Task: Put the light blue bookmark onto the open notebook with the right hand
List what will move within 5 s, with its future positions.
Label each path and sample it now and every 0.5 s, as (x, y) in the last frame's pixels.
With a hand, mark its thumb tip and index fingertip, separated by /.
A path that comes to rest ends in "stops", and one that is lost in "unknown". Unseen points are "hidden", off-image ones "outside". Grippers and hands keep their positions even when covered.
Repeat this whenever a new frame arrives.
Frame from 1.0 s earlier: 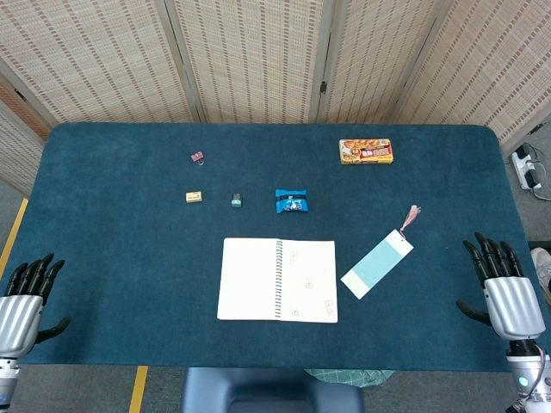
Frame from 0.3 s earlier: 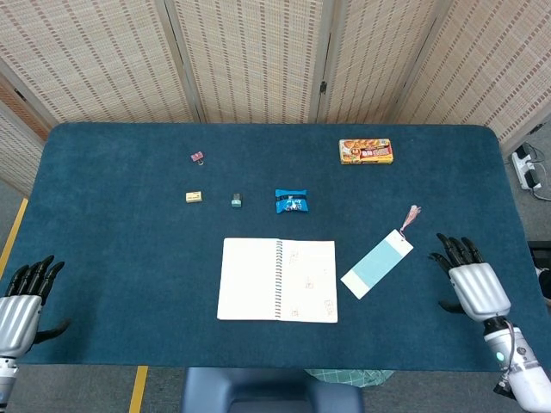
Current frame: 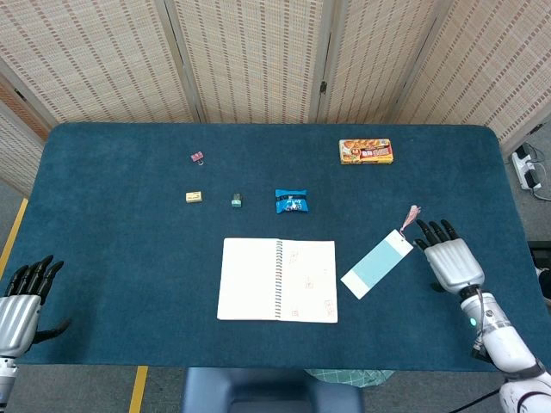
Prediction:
light blue bookmark with pink tassel: (377, 263) (377, 263) (377, 263) (377, 263) (375, 262) (354, 265) (307, 277) (300, 278) stops
left robot hand: (70, 321)/(62, 262) (65, 319)/(53, 262) (61, 319)/(50, 262) (59, 318)/(48, 260) stops
right robot hand: (432, 286)/(416, 241) (404, 280)/(385, 243) (390, 283)/(371, 247) (382, 281)/(363, 246) (381, 280)/(361, 245) (355, 275)/(336, 253) (303, 281)/(285, 276) (297, 284)/(279, 279) stops

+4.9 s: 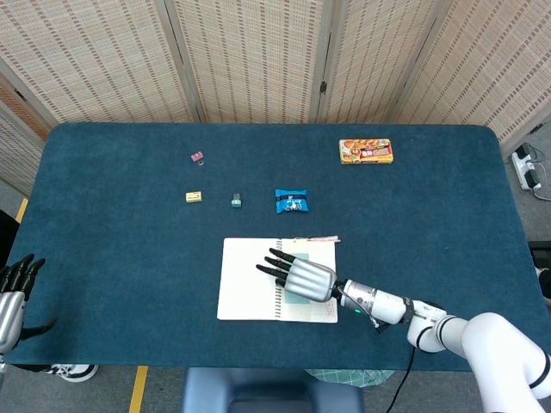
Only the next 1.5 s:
right robot hand: (294, 286)/(275, 281) (296, 286)/(277, 281) (295, 286)/(275, 281) (301, 277)/(275, 260)

